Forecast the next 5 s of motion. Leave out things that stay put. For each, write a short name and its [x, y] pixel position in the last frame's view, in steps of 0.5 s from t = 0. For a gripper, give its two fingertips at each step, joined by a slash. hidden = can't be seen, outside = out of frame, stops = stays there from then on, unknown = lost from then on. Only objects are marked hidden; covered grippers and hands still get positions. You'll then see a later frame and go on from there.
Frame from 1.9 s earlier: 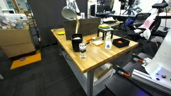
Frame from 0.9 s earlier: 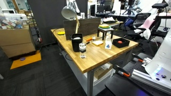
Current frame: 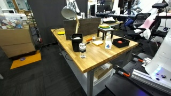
gripper: [128, 9]/[122, 14] [128, 12]/[122, 16] [128, 12]/[122, 16] [126, 13]/[120, 16] [125, 14]/[118, 17] [125, 14]/[118, 17] [121, 16]/[113, 18] [118, 17]/[110, 19] [118, 17]/[110, 19] [120, 17]/[113, 19] [120, 20]/[112, 21]

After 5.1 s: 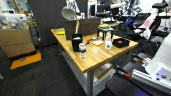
gripper: [119, 20]/[112, 21] [119, 20]/[112, 21] [119, 19]/[112, 21] [116, 23]/[111, 23] [114, 25]/[112, 25] [112, 26]/[112, 26] [113, 27]/[112, 27] [112, 26]/[112, 26] [112, 26]/[112, 26] [112, 28]/[112, 28] [112, 28]/[112, 28]

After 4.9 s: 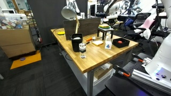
gripper: [112, 28]/[112, 28] [111, 28]/[111, 28] [111, 28]/[111, 28] [111, 29]/[111, 29] [111, 29]/[111, 29] [111, 29]/[111, 29] [112, 28]/[112, 28] [112, 26]/[112, 26] [112, 25]/[112, 25] [112, 25]/[111, 25] [112, 25]/[111, 26]

